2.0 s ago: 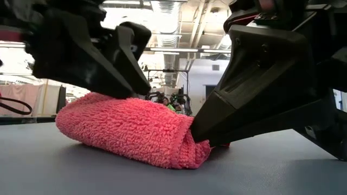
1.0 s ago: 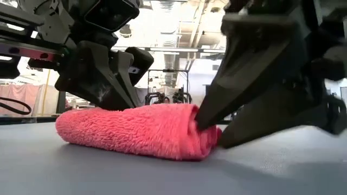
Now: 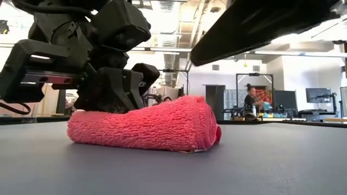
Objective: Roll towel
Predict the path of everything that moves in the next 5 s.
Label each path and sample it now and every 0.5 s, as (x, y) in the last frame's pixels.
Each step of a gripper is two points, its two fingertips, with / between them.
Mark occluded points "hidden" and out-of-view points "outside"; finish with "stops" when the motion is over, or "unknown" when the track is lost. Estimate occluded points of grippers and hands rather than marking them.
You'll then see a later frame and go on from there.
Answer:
pink towel: (146, 127) (149, 129) (144, 129) (147, 132) (147, 135) (146, 136) (162, 140) (154, 136) (140, 131) (134, 133) (126, 134)
robot's left gripper: (147, 134)/(147, 134) (148, 137)/(148, 137) (141, 122)/(141, 122) (93, 39)/(93, 39) (60, 45)/(46, 44) (99, 114)/(51, 131) (120, 124)/(107, 130) (82, 120)/(82, 120) (82, 126)/(82, 126) (65, 146)/(65, 146) (64, 138)/(63, 137)
robot's right gripper: (190, 67)/(190, 70) (185, 134)/(187, 121) (186, 158)/(187, 155) (185, 157)/(186, 156) (168, 146)/(171, 148) (174, 150)/(176, 152) (182, 153)/(185, 156) (185, 157)/(192, 162) (189, 57)/(187, 74) (149, 119)/(144, 94) (166, 154)/(160, 130)

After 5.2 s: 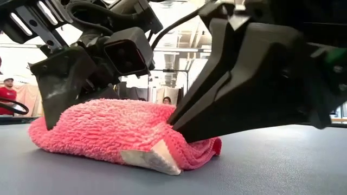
pink towel: (124, 134) (126, 130) (137, 127) (157, 124) (174, 126) (192, 129) (203, 131) (204, 132) (201, 132) (196, 133) (198, 135)
robot's left gripper: (62, 139)/(54, 132) (73, 122)/(52, 106) (82, 112)/(61, 104) (93, 108)/(77, 103) (97, 126)/(82, 124) (112, 124)/(95, 120) (147, 122)/(127, 117) (145, 127)/(118, 119) (146, 112)/(130, 99) (191, 95)/(170, 82) (215, 140)/(202, 129)
robot's right gripper: (166, 154)/(163, 141) (177, 122)/(177, 122) (203, 111)/(203, 111) (212, 112)/(212, 112) (219, 100)/(219, 100) (276, 127)/(276, 127) (280, 137)/(280, 138) (275, 148)/(275, 149) (262, 160)/(262, 160) (257, 167)/(257, 167) (264, 175)/(264, 175)

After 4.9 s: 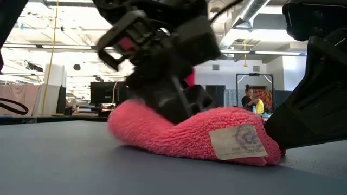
pink towel: (197, 135) (202, 138) (187, 126) (120, 121) (75, 118) (75, 114) (75, 117) stops
robot's left gripper: (207, 138)/(192, 128) (197, 155)/(185, 151) (173, 151)/(173, 151) (122, 134)/(122, 134) (81, 117)/(81, 117) (79, 104)/(80, 104) (75, 106)/(82, 104) (92, 83)/(97, 82) (111, 112)/(111, 112) (104, 115)/(104, 115) (98, 112)/(98, 112)
robot's right gripper: (263, 173)/(263, 173) (285, 173)/(285, 171) (324, 43)/(318, 51) outside (257, 0)/(258, 7) (217, 30)/(220, 33) (213, 26)/(216, 29) (214, 17)/(216, 21) (195, 25)/(197, 28) (189, 35)/(191, 37) (180, 41)/(182, 42)

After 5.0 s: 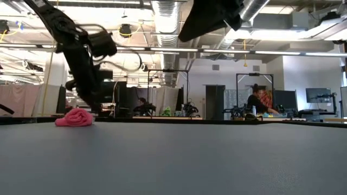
pink towel: (76, 118) (75, 118) (64, 119) (40, 120) (23, 120) (13, 120) (4, 119) (0, 119) stops
robot's left gripper: (98, 112)/(98, 112) (93, 110)/(93, 110) (75, 129)/(75, 129) (47, 130)/(47, 130) (6, 133)/(6, 133) outside outside outside outside (65, 71)/(65, 71) (117, 23)/(117, 23)
robot's right gripper: (180, 41)/(182, 42) (181, 29)/(182, 30) (179, 32)/(180, 33) (181, 24)/(181, 25) (182, 17)/(183, 18) (180, 18)/(181, 19) (177, 19)/(178, 20) (176, 23)/(177, 24) (176, 23)/(177, 24) (179, 17)/(179, 17) (188, 23)/(189, 23)

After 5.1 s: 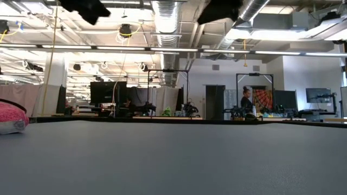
robot's left gripper: (112, 15)/(112, 15) (82, 15)/(82, 15) (76, 45)/(76, 45) (76, 54)/(76, 54) (73, 52)/(73, 52) (76, 54)/(76, 54) stops
robot's right gripper: (197, 23)/(197, 23) (229, 26)/(229, 27) (239, 40)/(239, 41) (250, 43)/(250, 44) (263, 48)/(263, 49) (273, 53)/(273, 54) stops

